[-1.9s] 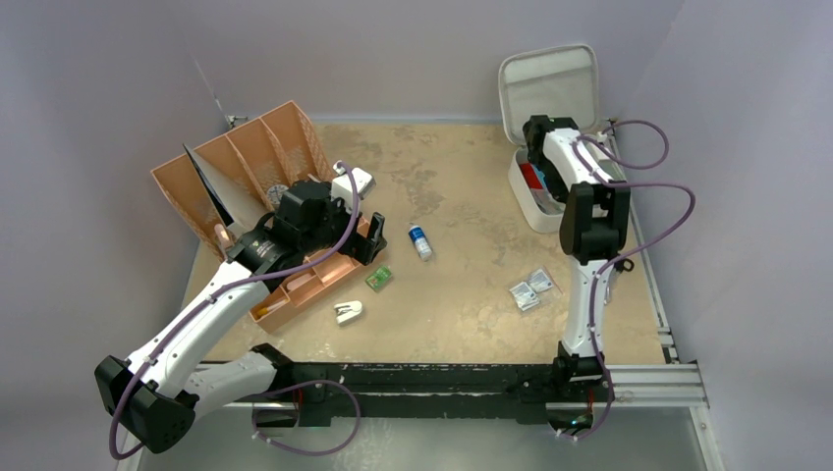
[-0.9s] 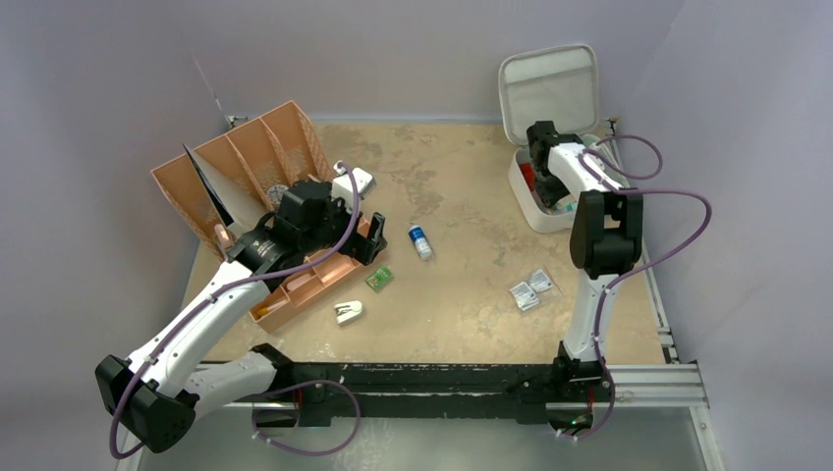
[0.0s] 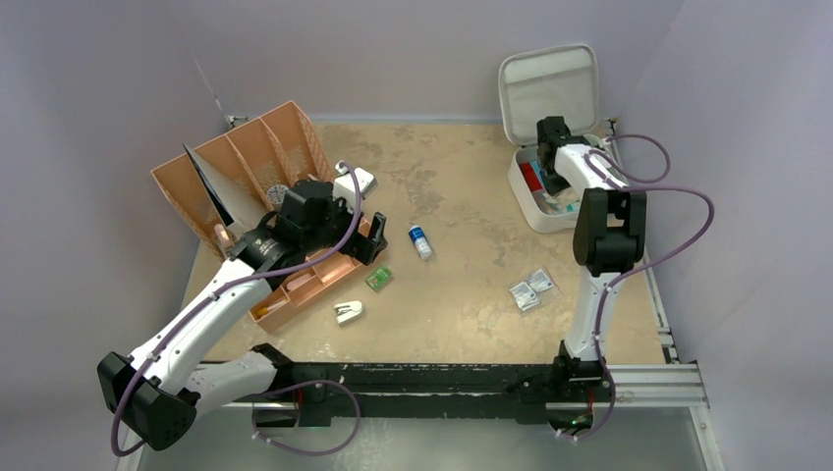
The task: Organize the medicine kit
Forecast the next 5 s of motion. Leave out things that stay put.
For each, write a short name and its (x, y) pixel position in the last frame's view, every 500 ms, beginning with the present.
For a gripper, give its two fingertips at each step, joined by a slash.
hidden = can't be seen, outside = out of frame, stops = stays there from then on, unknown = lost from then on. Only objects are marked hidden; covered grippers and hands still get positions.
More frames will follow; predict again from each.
clear bag of white sachets: (532, 289) (532, 289) (532, 289) (532, 289) (532, 289) (533, 284) (533, 274) (542, 222) (555, 181) (565, 169) (570, 166)
robot's right gripper: (556, 186)/(558, 191) (559, 179)/(564, 188) (548, 200)/(560, 209) (542, 272)/(554, 285) (526, 284)/(537, 296) (526, 290)/(530, 295) (532, 281)/(532, 281) (546, 221)/(546, 221) (559, 170)/(559, 170) (572, 166)/(572, 166) (571, 157)/(574, 162)

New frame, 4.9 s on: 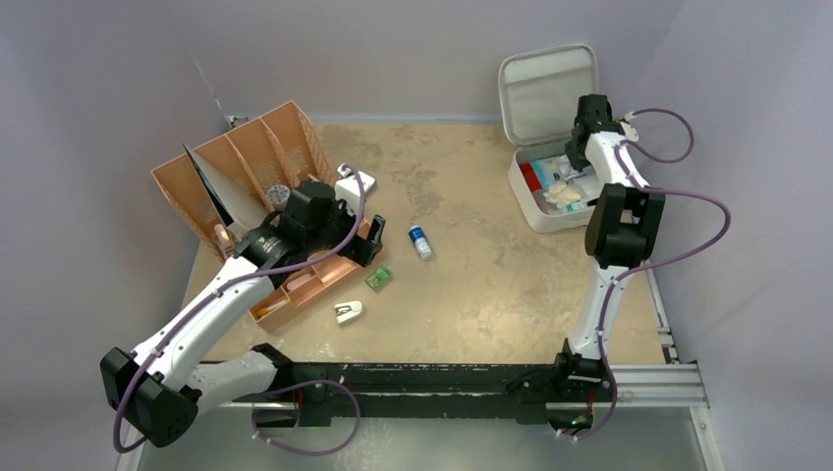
small blue and white bottle: (420, 242) (420, 242) (420, 242) (420, 242) (420, 242) (420, 242) (420, 242) (433, 224) (474, 197) (534, 165) (535, 170)
robot's left gripper: (347, 224)/(381, 246) (347, 224)/(381, 246) (345, 223)/(379, 245) (344, 225)/(380, 245) (342, 222)/(379, 239) (336, 221)/(374, 237) (334, 220)/(373, 237) (331, 223)/(369, 240) (328, 234)/(365, 254) stops
robot's right gripper: (574, 162)/(575, 164) (560, 154)/(566, 162) (530, 160)/(537, 166) (457, 197)/(471, 200) (425, 230)/(438, 230) (414, 237)/(427, 235) (418, 242)/(425, 240) (424, 237)/(429, 235) (474, 192)/(479, 191) (534, 159)/(539, 158) (531, 169)/(536, 168)

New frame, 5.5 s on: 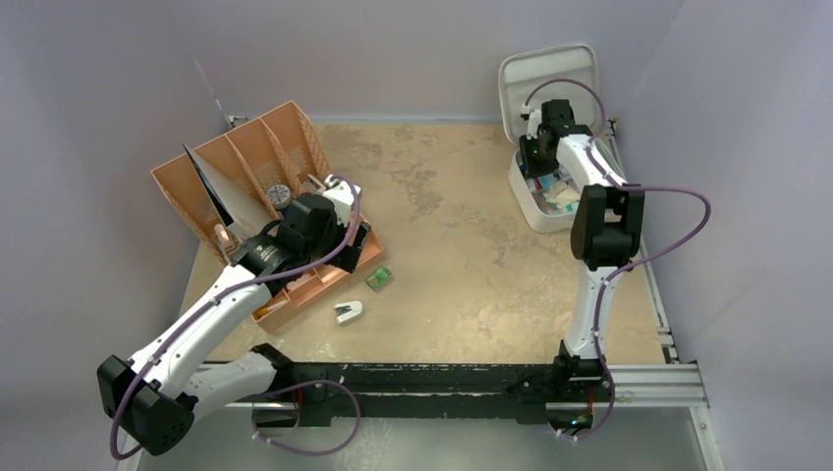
robot's left gripper: (319, 233)/(357, 251) (318, 233)/(357, 251) (318, 233)/(357, 251) (329, 233)/(366, 252) (332, 235)/(368, 255) (315, 210)/(356, 229) (274, 188)/(323, 205) (264, 187)/(315, 202) (260, 191)/(311, 206) (263, 194)/(313, 209) (284, 205)/(330, 222)
robot's right gripper: (523, 177)/(530, 175) (523, 177)/(533, 175) (525, 175)/(537, 173) (530, 176)/(543, 180) (486, 222)/(499, 224) (428, 251)/(445, 246) (396, 277)/(419, 258) (377, 292)/(400, 266) (370, 291)/(390, 268) (370, 286)/(385, 269) (381, 287)/(395, 272)

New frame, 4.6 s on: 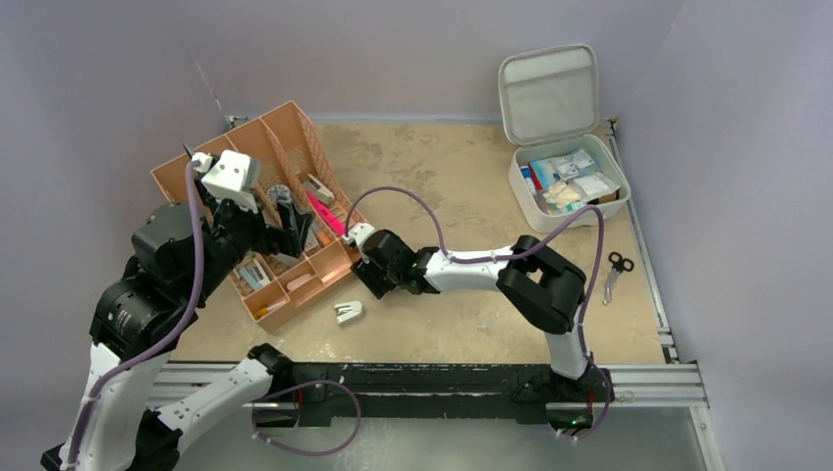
robot's left gripper: (264, 195)/(314, 210) (289, 209)/(334, 225) (313, 214)/(353, 235) (321, 240)/(358, 261) (324, 240)/(360, 261) (326, 239)/(362, 260) (327, 239)/(363, 261) (328, 240)/(363, 261) (325, 240)/(362, 259) (338, 247)/(372, 267) (341, 248)/(373, 269)
robot's right gripper: (371, 285)/(385, 268) (384, 287)/(399, 272) (415, 263)/(432, 252) (461, 191)/(481, 187) (509, 155)/(529, 159) (534, 157)/(550, 167) (541, 160)/(553, 174) (539, 159)/(551, 180) (541, 149)/(565, 171) (558, 194)/(590, 215) (585, 259)/(605, 279)

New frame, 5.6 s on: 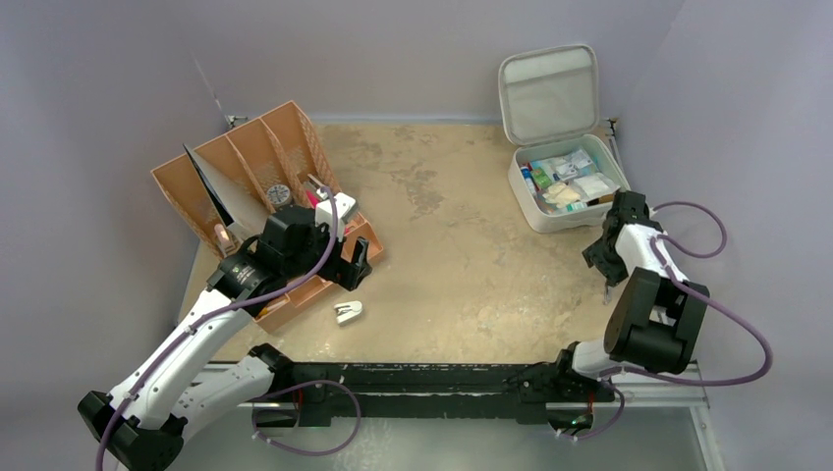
black-handled scissors: (616, 275) (613, 274) (607, 272) (591, 270) (570, 269) (571, 269) (572, 269) (528, 266) (475, 264) (469, 260) (472, 258)
robot's left gripper: (338, 248)/(371, 268) (337, 247)/(370, 268) (332, 244)/(366, 265) (330, 243)/(364, 265) (330, 243)/(364, 265) (330, 244)/(365, 265) (331, 244)/(365, 265) (334, 246)/(367, 266) (339, 251)/(370, 269) (380, 250)/(399, 258) (434, 265)/(437, 266)
robot's right gripper: (593, 267)/(609, 283) (595, 268)/(612, 286) (595, 272)/(604, 281) (563, 272)/(572, 278) (540, 278)/(547, 283) (557, 267)/(563, 273) (551, 264)/(555, 268) (510, 265)/(512, 266) (456, 276)/(459, 277) (478, 245)/(486, 249) (483, 240)/(492, 245)

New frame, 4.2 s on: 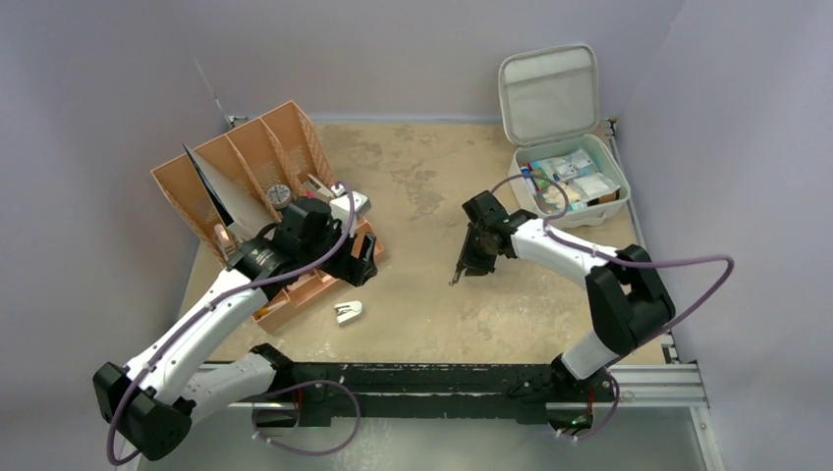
robot's left gripper: (349, 255)/(376, 270) (404, 253)/(413, 256) (447, 270)/(448, 270) (455, 274)/(456, 274) (455, 280)/(456, 280) stops
robot's right gripper: (459, 269)/(466, 272) (483, 242)/(492, 246) (486, 241)/(495, 246) (484, 245)/(492, 250) (483, 246)/(491, 251) (483, 246)/(491, 251) (484, 246)/(495, 253) (484, 242)/(492, 248) (483, 235)/(490, 243) (485, 236)/(492, 245) (489, 228)/(496, 236)

